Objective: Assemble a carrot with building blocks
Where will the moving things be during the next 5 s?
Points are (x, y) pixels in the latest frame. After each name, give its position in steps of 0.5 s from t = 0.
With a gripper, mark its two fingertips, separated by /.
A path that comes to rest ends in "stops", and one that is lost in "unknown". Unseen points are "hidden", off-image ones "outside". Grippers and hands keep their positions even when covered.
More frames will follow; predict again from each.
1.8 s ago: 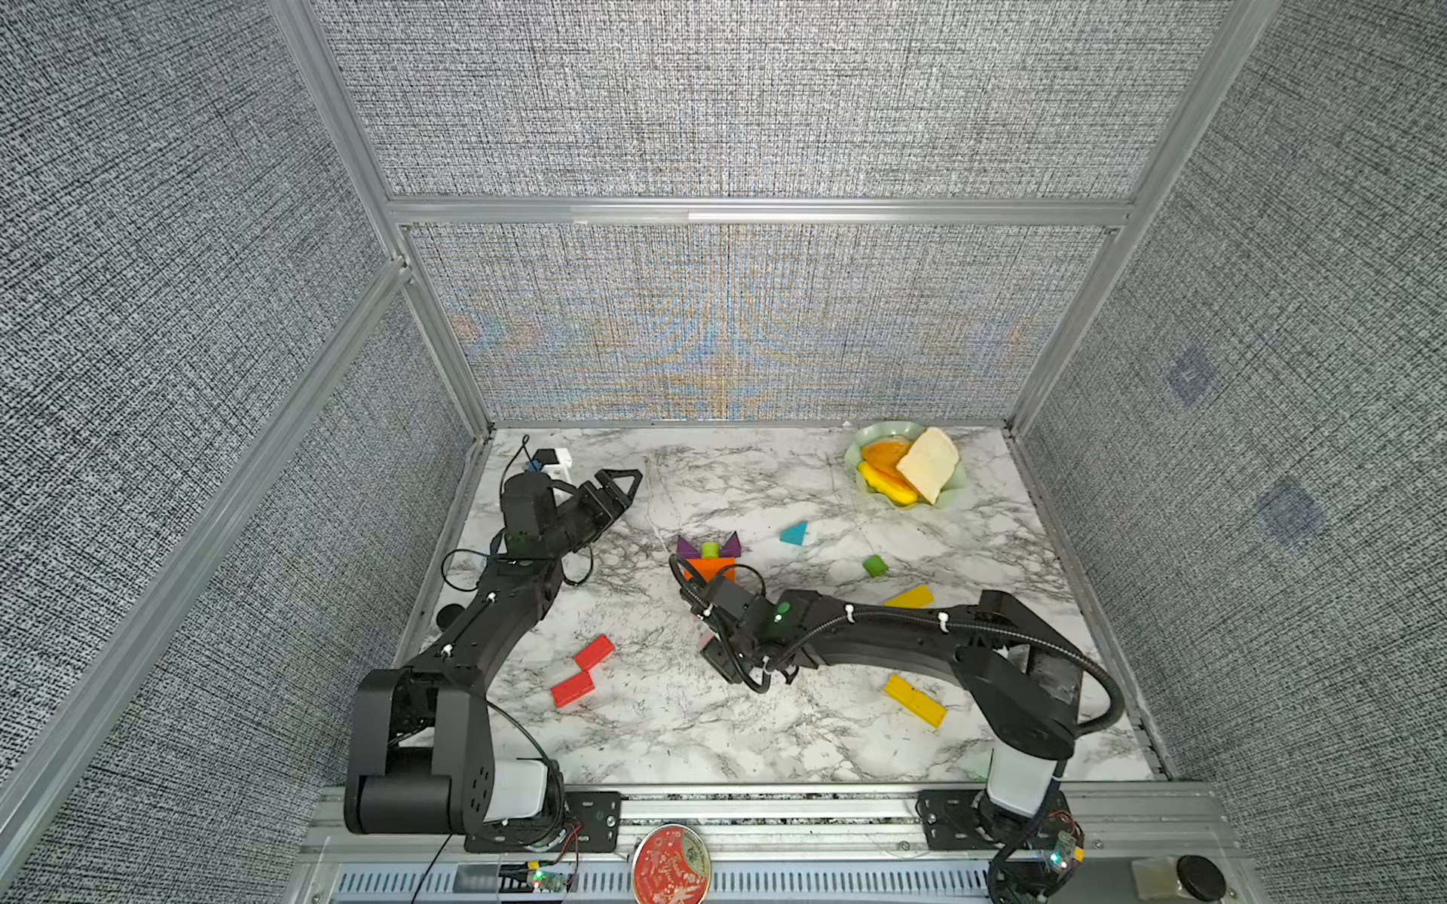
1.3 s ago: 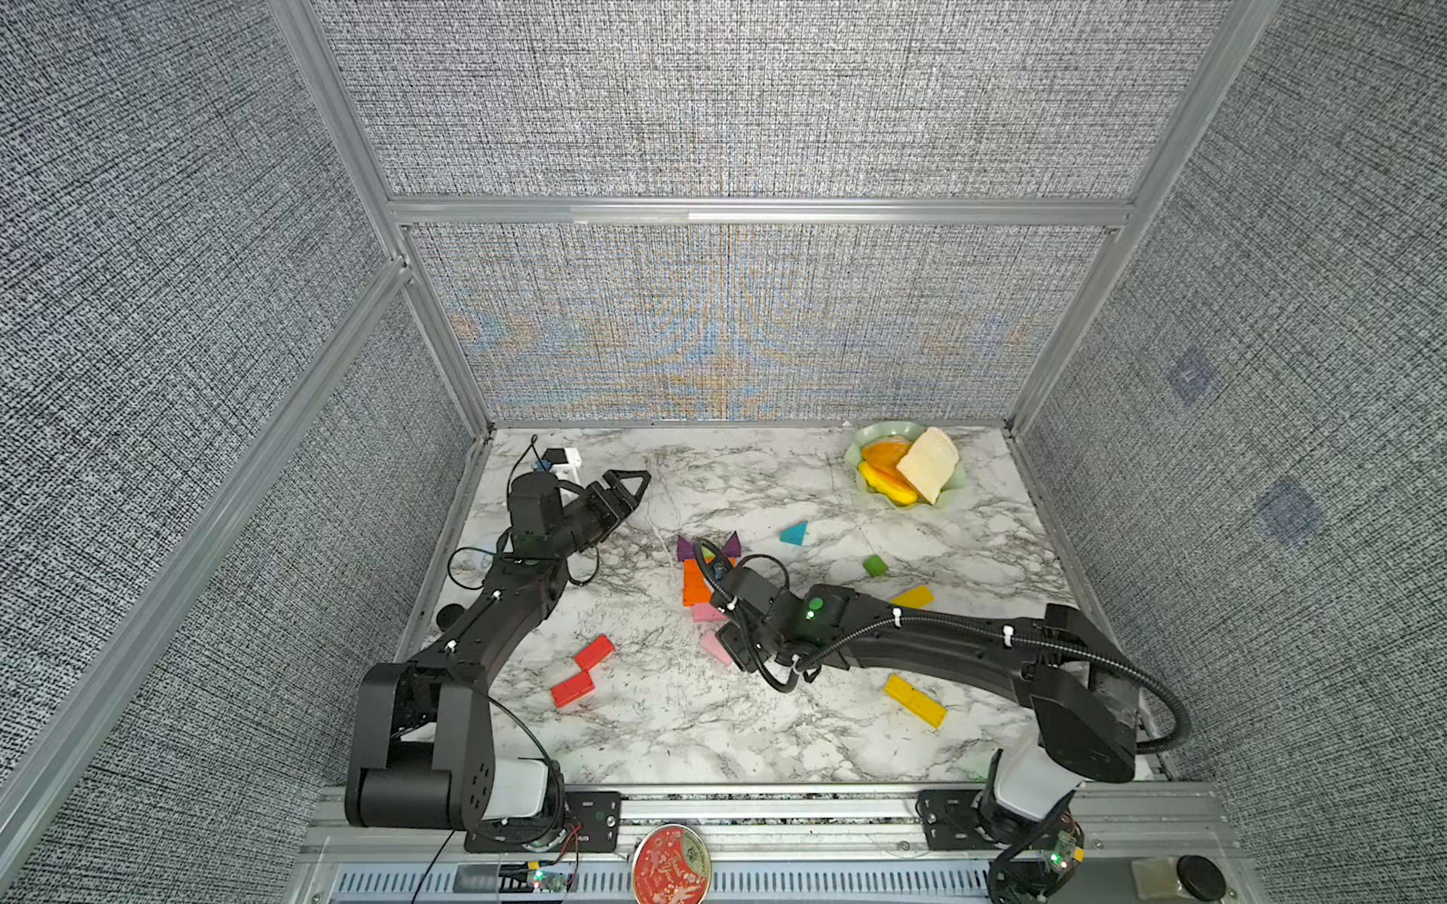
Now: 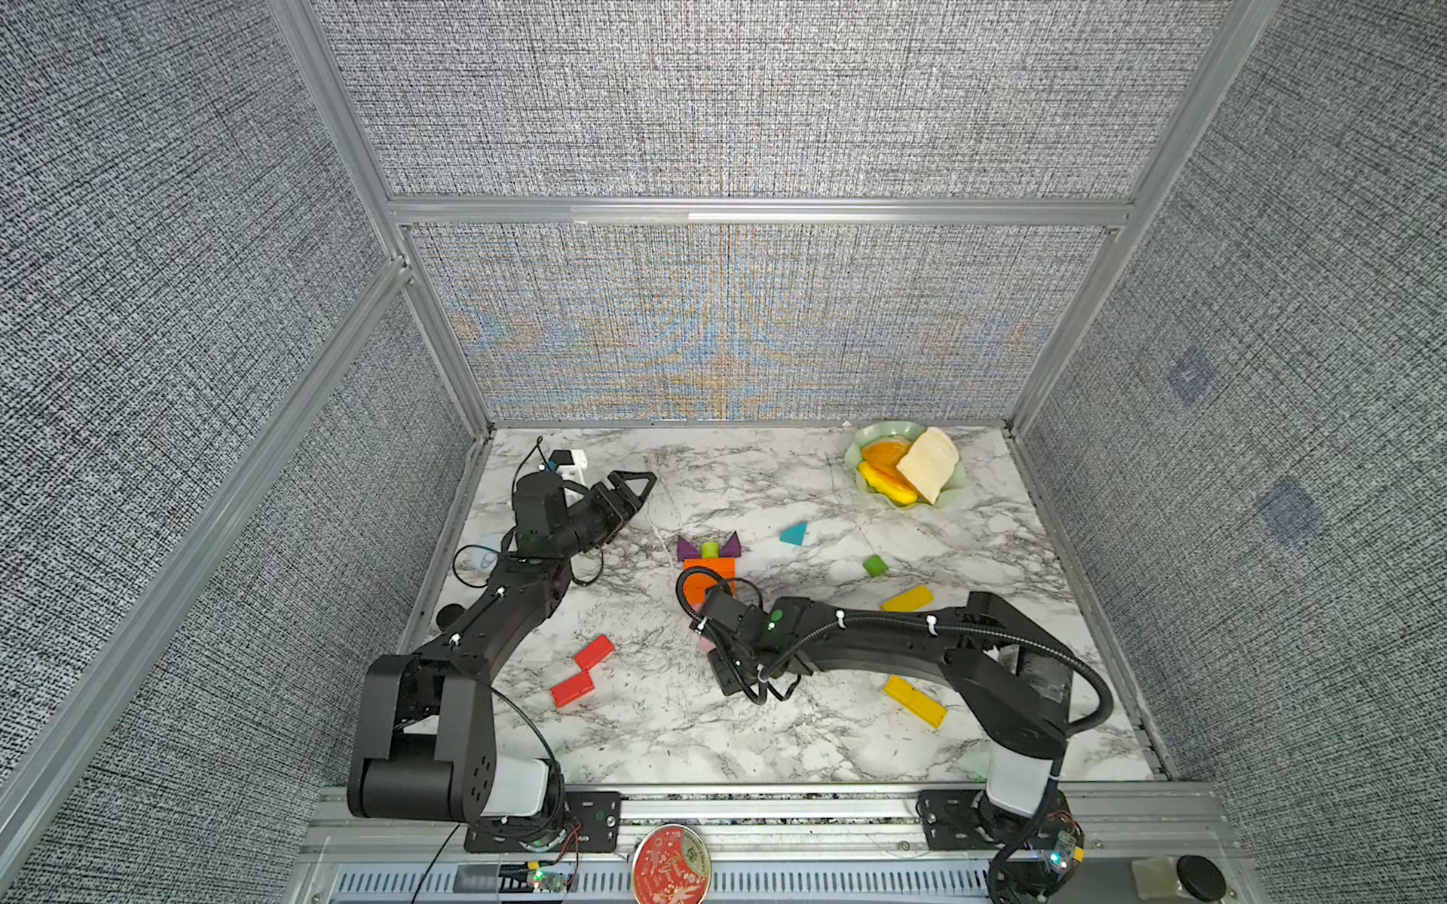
robot's right gripper: (722, 669)/(740, 661) (725, 663)/(742, 656) (726, 653)/(743, 647) (724, 648)/(740, 641) (719, 644)/(735, 636) (715, 640)/(731, 632) (714, 638)/(730, 630) (716, 636)/(733, 629) (740, 584)/(765, 576) (784, 517)/(832, 514) (775, 506)/(817, 507)

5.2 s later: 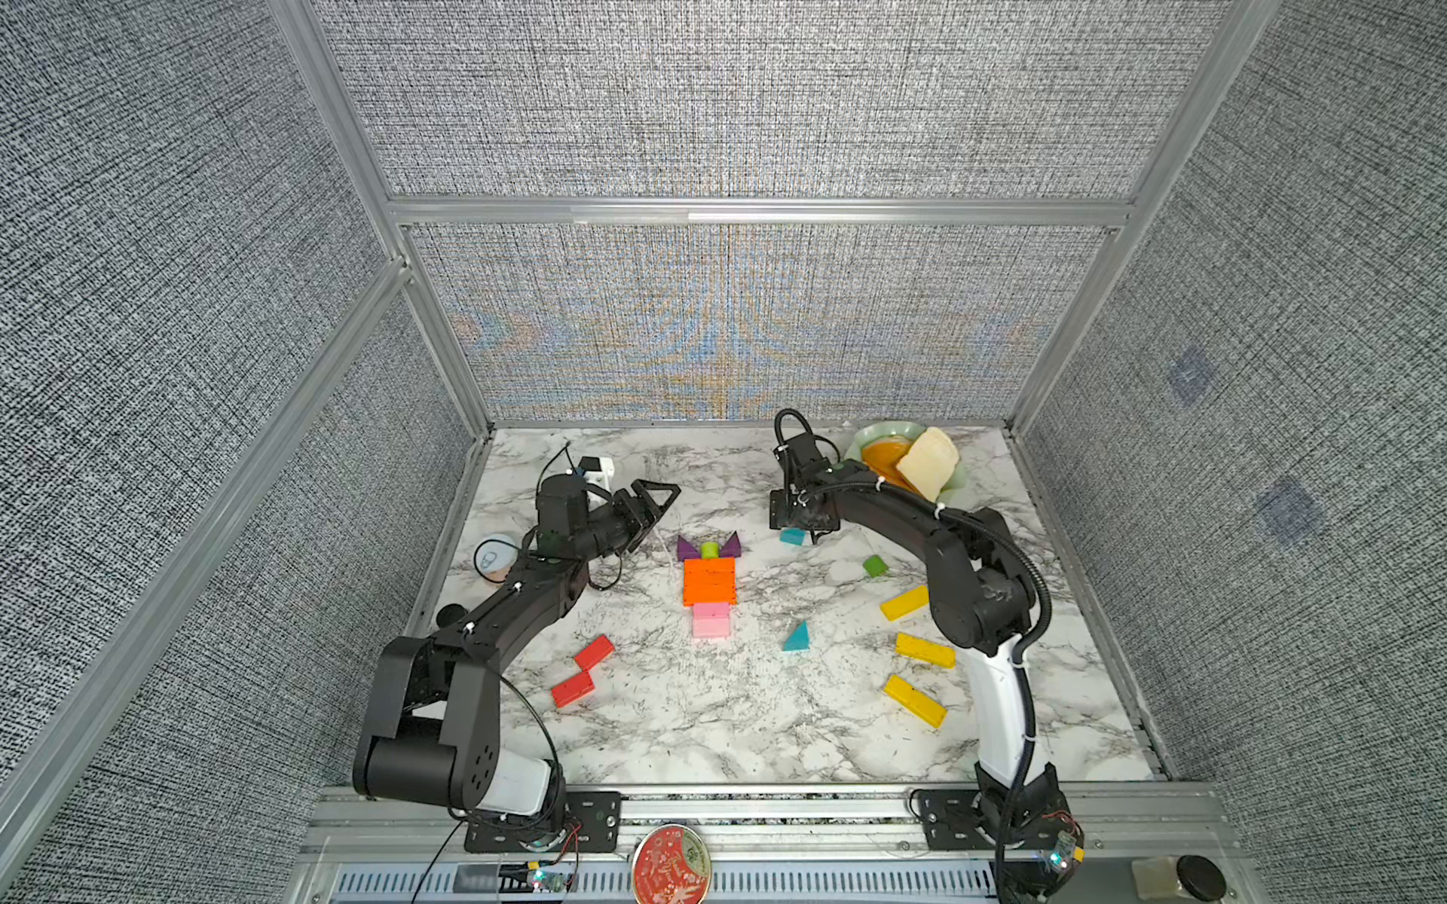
robot's right gripper: (778, 511)/(816, 512) (779, 525)/(799, 525) (786, 538)/(800, 537) (784, 548)/(813, 544) (806, 561)/(834, 557) (815, 538)/(843, 535) (793, 534)/(827, 530) (786, 537)/(807, 534) (789, 542)/(801, 540) (774, 554)/(785, 547) (765, 553)/(782, 540)

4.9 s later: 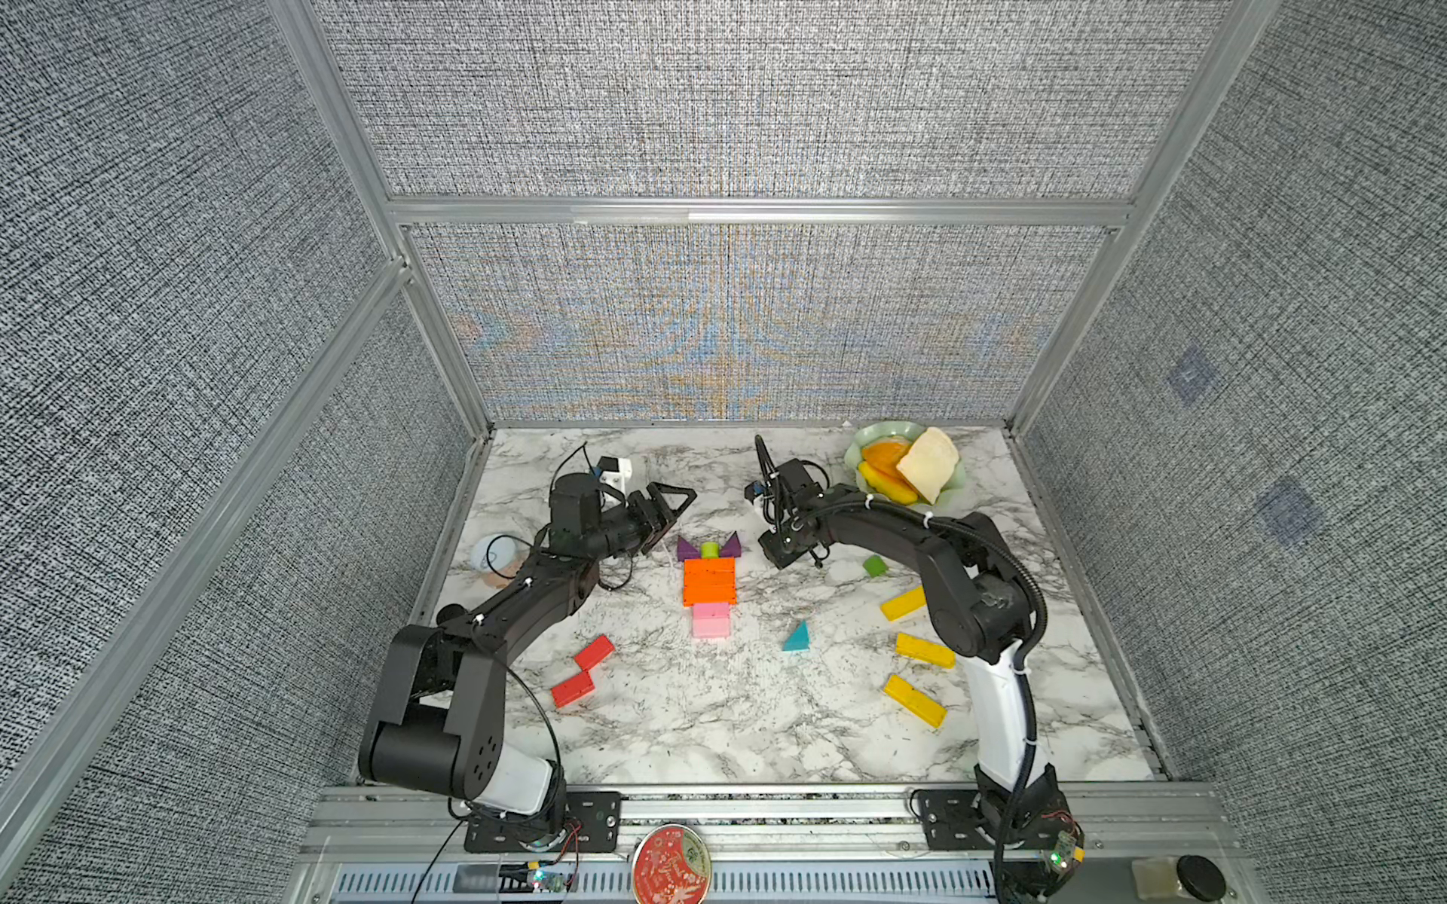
robot's right gripper: (767, 551)/(778, 543) (768, 554)/(794, 535) (784, 556)/(812, 541) (792, 553)/(820, 540) (825, 544)/(857, 537) (855, 564)/(887, 566) (837, 573)/(868, 572) (846, 559)/(872, 559) (842, 561)/(861, 560) (816, 554)/(834, 553) (802, 550)/(820, 549)

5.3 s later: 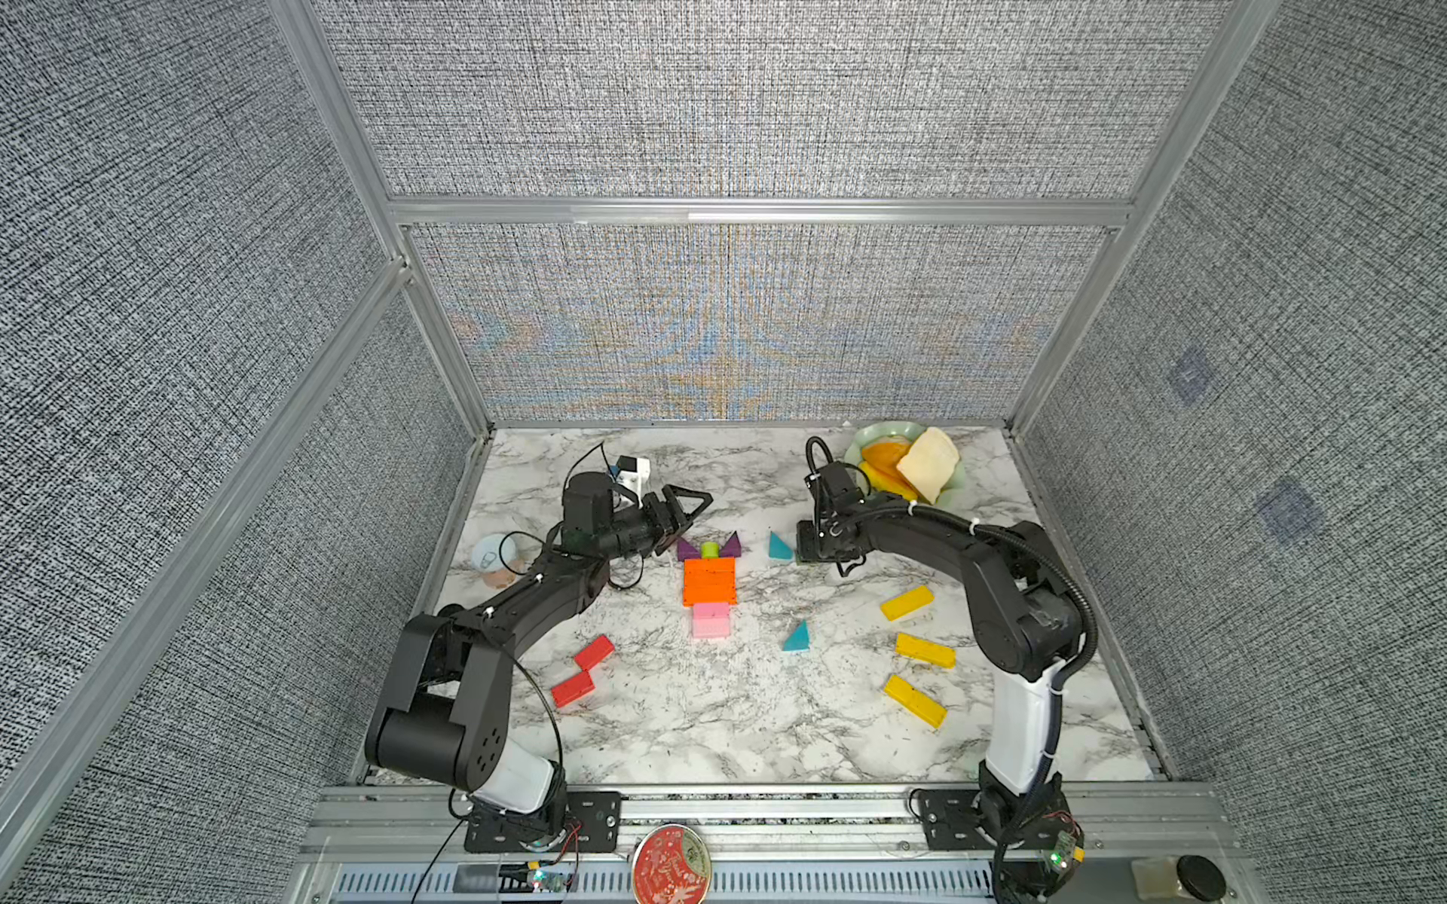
robot's right gripper: (799, 547)/(819, 546) (804, 538)/(822, 537) (814, 556)/(825, 555) (813, 552)/(826, 551) (811, 550)/(826, 549) (813, 549)/(833, 547) (786, 609)/(824, 602) (773, 644)/(812, 636) (775, 646)/(805, 638) (779, 644)/(803, 639) (789, 630)/(812, 627)

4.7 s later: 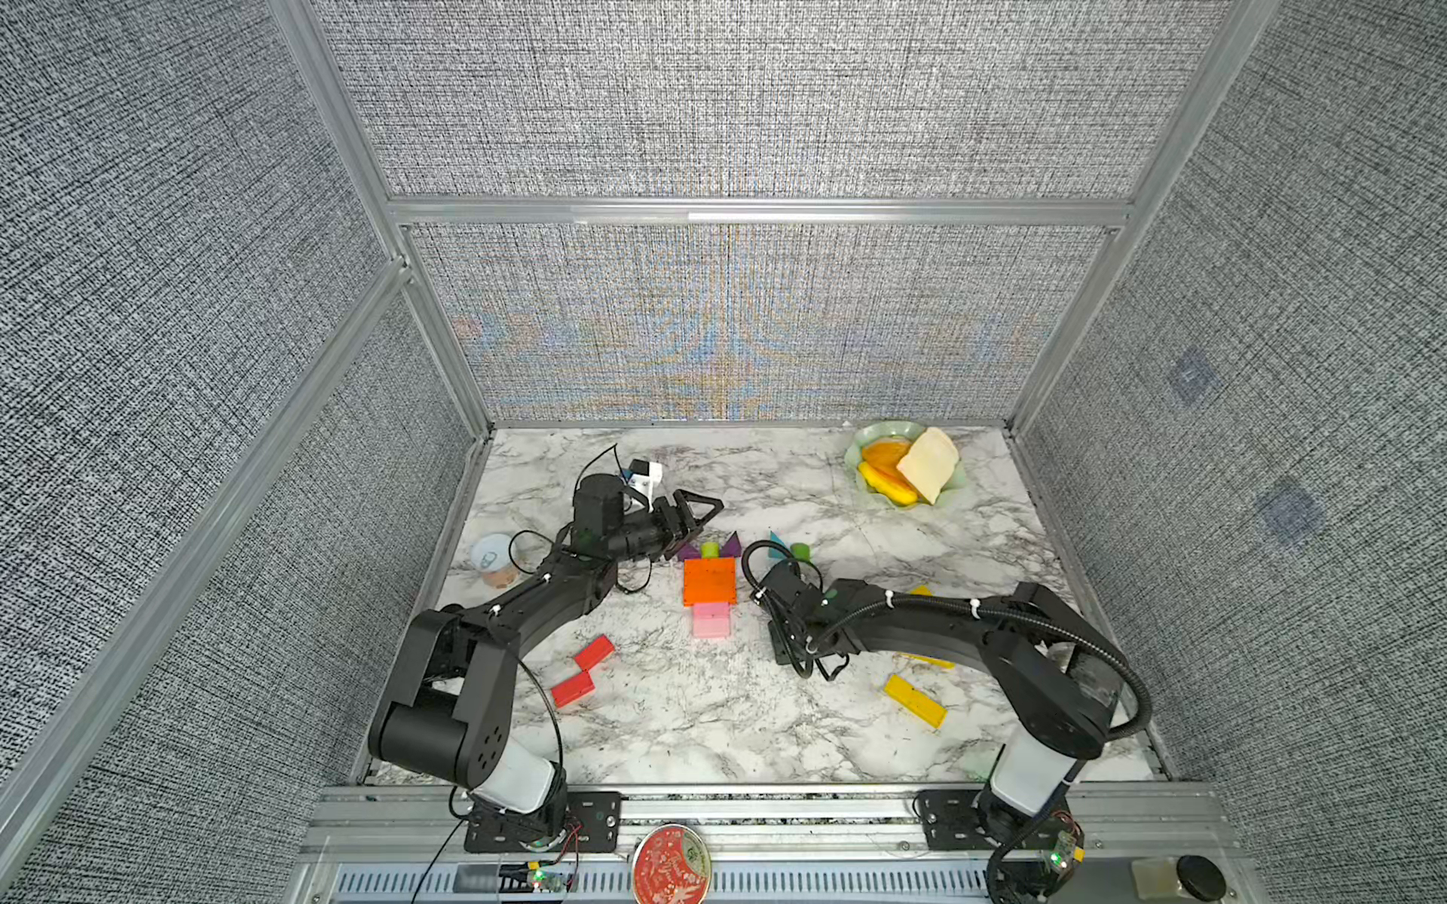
robot's left gripper: (703, 526)/(722, 505) (704, 526)/(722, 506) (726, 536)/(745, 518) stops
robot's right gripper: (781, 642)/(804, 637) (810, 595)/(834, 594) (833, 549)/(855, 549) (821, 545)/(842, 545) (815, 543)/(844, 543) (818, 532)/(848, 532) (813, 538)/(843, 538) (810, 541)/(839, 542) (807, 539)/(837, 540) (805, 540)/(835, 541) (813, 527)/(844, 529)

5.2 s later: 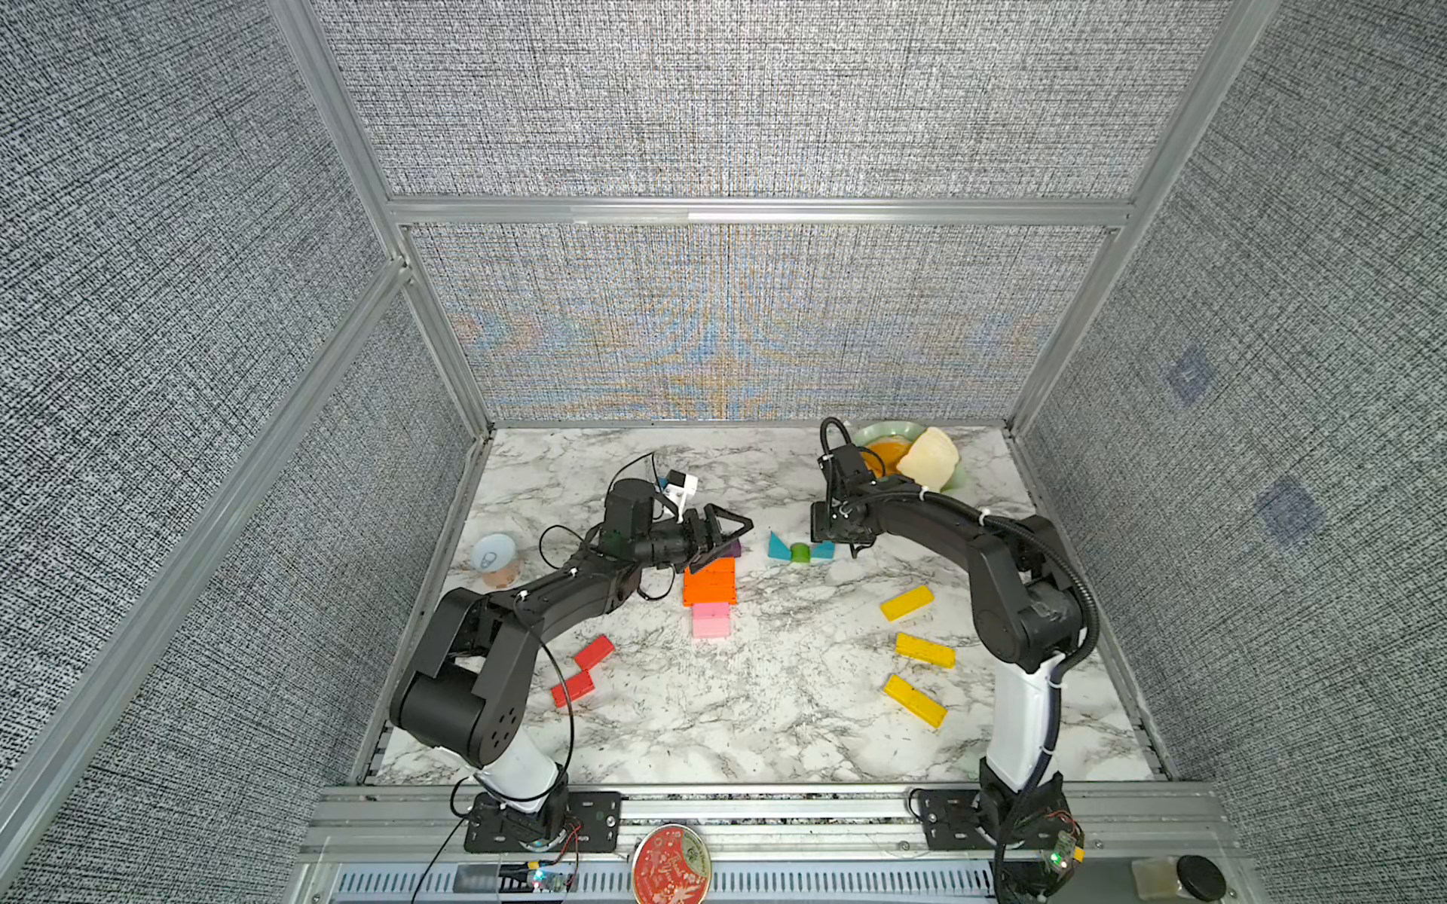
robot's right gripper: (815, 526)/(846, 527) (819, 534)/(850, 534) (813, 537)/(842, 538) (809, 539)/(837, 540) (805, 541)/(834, 542) (805, 540)/(834, 541) (804, 540)/(832, 541) (858, 548)/(894, 552) (893, 598)/(931, 612) (901, 597)/(918, 605) (888, 575)/(902, 580)

